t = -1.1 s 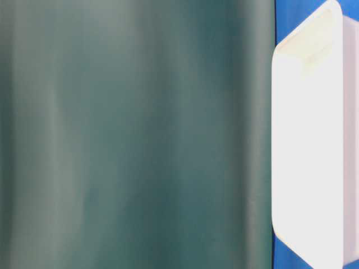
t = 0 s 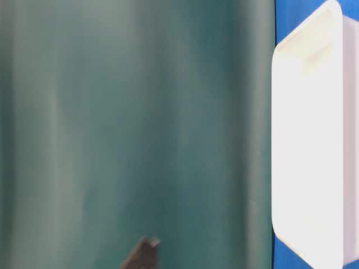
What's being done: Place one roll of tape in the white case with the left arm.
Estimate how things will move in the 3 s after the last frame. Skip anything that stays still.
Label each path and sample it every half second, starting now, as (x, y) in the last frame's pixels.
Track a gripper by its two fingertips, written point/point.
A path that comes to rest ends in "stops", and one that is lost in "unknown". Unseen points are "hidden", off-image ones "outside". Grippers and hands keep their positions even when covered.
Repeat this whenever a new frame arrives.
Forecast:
orange tape roll: hidden hidden hidden hidden (355, 128) (253, 141) (316, 146)
black and white robot gripper: outside outside outside outside outside (268, 133)/(265, 138) (335, 140)/(331, 146)

